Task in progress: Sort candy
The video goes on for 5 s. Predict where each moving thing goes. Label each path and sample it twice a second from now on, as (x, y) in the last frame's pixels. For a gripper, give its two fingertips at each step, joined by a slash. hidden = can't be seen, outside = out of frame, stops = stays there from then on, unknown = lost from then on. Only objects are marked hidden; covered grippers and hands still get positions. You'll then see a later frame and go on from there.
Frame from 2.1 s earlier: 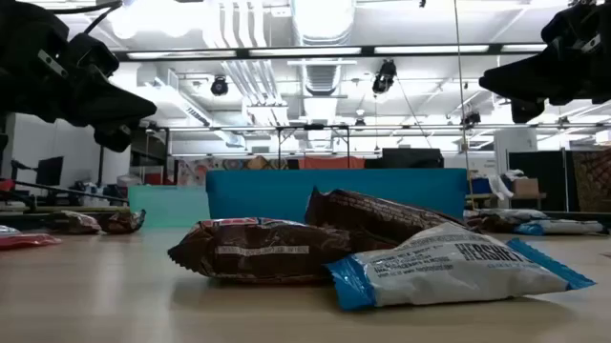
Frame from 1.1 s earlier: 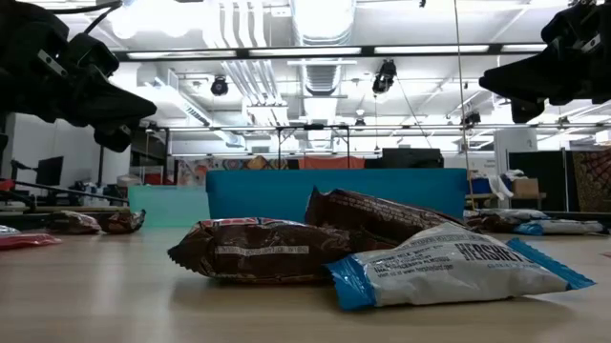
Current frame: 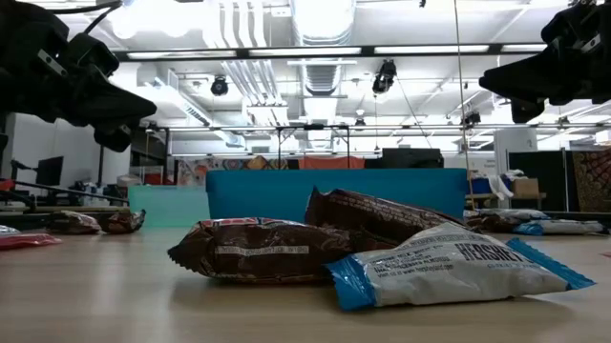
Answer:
brown wrapped candy bar: (122, 222) (122, 222) (122, 222) (122, 222) (122, 222) (122, 222) (125, 220) (148, 165) (164, 150) (166, 180) (168, 201)
robot's left gripper: (153, 111)/(153, 111) (163, 64)/(162, 64) (164, 117)/(164, 117) (128, 157)/(128, 157) (116, 189)/(132, 187) (113, 211)/(130, 214) (118, 218)/(122, 219) (149, 158)/(149, 158) (163, 145)/(164, 145) (167, 178)/(167, 178) (166, 174)/(173, 173)
robot's right gripper: (484, 91)/(481, 95) (480, 92)/(478, 98) (477, 89)/(476, 96) (477, 93)/(476, 99) (478, 105)/(477, 111) (478, 113)/(477, 119) stops

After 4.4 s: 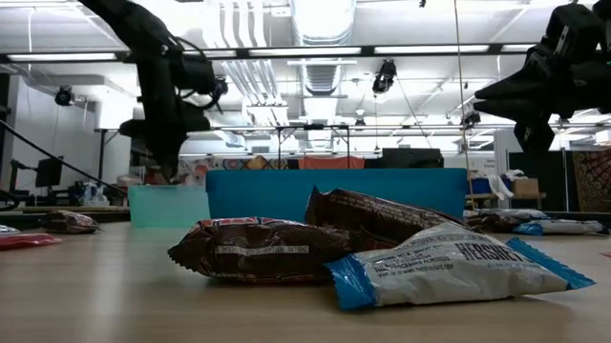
brown wrapped candy bar: (166, 176) (168, 197) (169, 218) stops
white wrapped candy bar: (506, 216) (506, 216) (506, 216) (506, 216) (506, 216) (506, 216) (506, 216) (504, 216) (498, 216) (494, 216) (490, 216)
robot's left gripper: (168, 173)/(168, 173) (162, 178)/(168, 179) (228, 103)/(231, 99) (243, 36)/(244, 28) (250, 71)/(251, 65) (241, 87)/(241, 82) (241, 56)/(241, 50) stops
robot's right gripper: (477, 112)/(476, 119) (477, 114)/(476, 120) (474, 103)/(474, 110) (503, 135)/(506, 139) (521, 145)/(528, 149) (514, 181)/(534, 182) (506, 206)/(524, 202) (507, 212)/(515, 210) (503, 200)/(503, 200) (478, 152)/(479, 152) (481, 174)/(480, 174)

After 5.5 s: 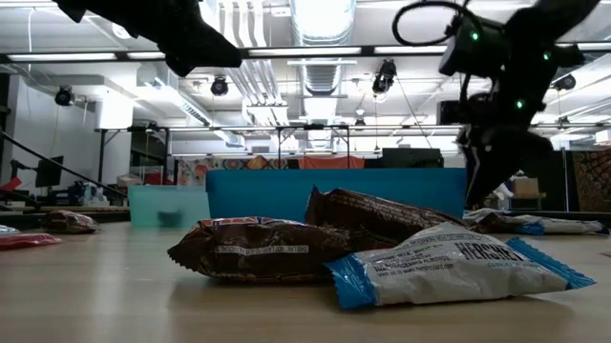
white wrapped candy bar: (487, 216) (483, 218) (479, 219) (465, 194) (416, 134) (384, 130) hidden hidden hidden hidden hidden
robot's left gripper: (238, 63)/(238, 57) (238, 63)/(238, 57) (238, 63)/(238, 57) (238, 63)/(238, 57) (238, 62)/(238, 57) (236, 56)/(236, 51) (231, 60)/(231, 54) (225, 70)/(225, 64) (163, 114)/(161, 107) (71, 169)/(63, 169) (81, 193)/(58, 201)
robot's right gripper: (468, 201)/(462, 196) (468, 223)/(464, 217) (467, 224)/(466, 222) (456, 192)/(456, 192) (411, 120)/(411, 121) (371, 158)/(370, 157) (357, 190)/(356, 188) (354, 178)/(355, 174) (368, 135)/(368, 137) (383, 106)/(379, 111) (412, 126)/(405, 128)

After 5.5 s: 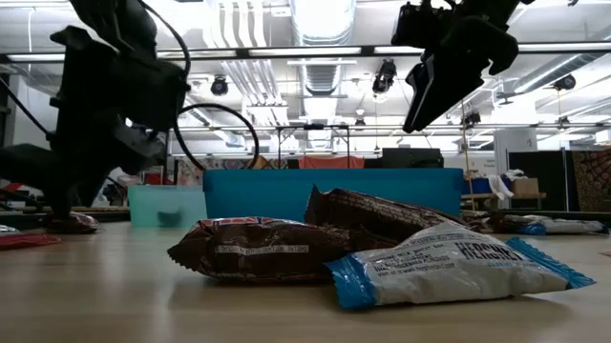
brown candy bar with white markings: (70, 223) (70, 223) (76, 207) (152, 147) (205, 147) hidden hidden hidden hidden hidden hidden
robot's left gripper: (82, 203)/(61, 214) (72, 216)/(58, 223) (63, 207)/(62, 207) (169, 124)/(169, 124) (212, 142)/(212, 142) (207, 181)/(207, 182) (209, 180)/(208, 182) (221, 149)/(221, 149) (254, 62)/(254, 57) (262, 42)/(261, 36) (263, 42)/(262, 37)
robot's right gripper: (415, 127)/(408, 130) (415, 127)/(408, 130) (415, 127)/(408, 130) (407, 116)/(401, 120) (418, 98)/(414, 105) (423, 99)/(419, 107) (428, 102)/(425, 110) (455, 112)/(459, 121) (547, 103)/(562, 118) outside outside

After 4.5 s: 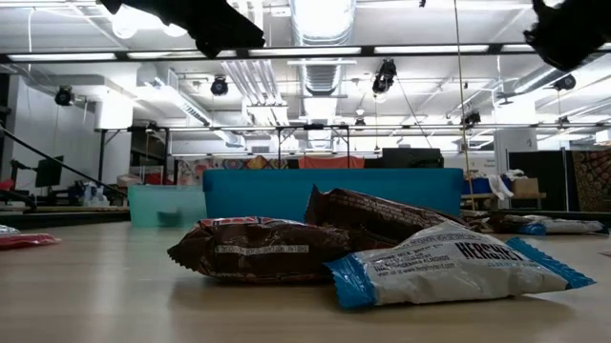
red candy packet: hidden hidden hidden hidden (603, 206) (552, 116) (431, 89) (393, 86) hidden hidden hidden
robot's left gripper: (262, 42)/(261, 36) (263, 42)/(262, 37) (263, 42)/(262, 37) (263, 42)/(262, 37) (263, 45)/(262, 40) (262, 50)/(261, 45) (257, 65)/(256, 61) (251, 83)/(251, 81) (245, 95)/(246, 94) stops
robot's right gripper: outside outside outside outside outside (528, 116)/(528, 116) (424, 86)/(424, 86) (376, 99)/(376, 99) (376, 108)/(376, 108) (378, 131)/(378, 131) (378, 167)/(378, 168)

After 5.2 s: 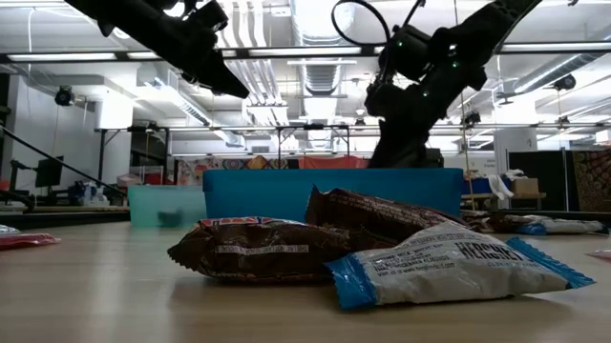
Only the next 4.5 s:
white and blue Hershey's bar: (5, 231) (5, 231) (5, 231) (5, 231) (5, 231) (5, 231) (5, 231) (7, 224) (105, 143) (226, 83)
robot's left gripper: (245, 95)/(246, 95) (243, 98)/(244, 97) (186, 129)/(185, 122) (23, 154)/(27, 150) (6, 184)/(17, 186) outside outside (6, 222)/(7, 223) (124, 143)/(124, 143) (248, 49)/(249, 48)
robot's right gripper: (368, 169)/(368, 169) (370, 130)/(370, 130) (415, 129)/(415, 129) (421, 124)/(421, 125) (425, 123)/(425, 123) (432, 118)/(432, 118) stops

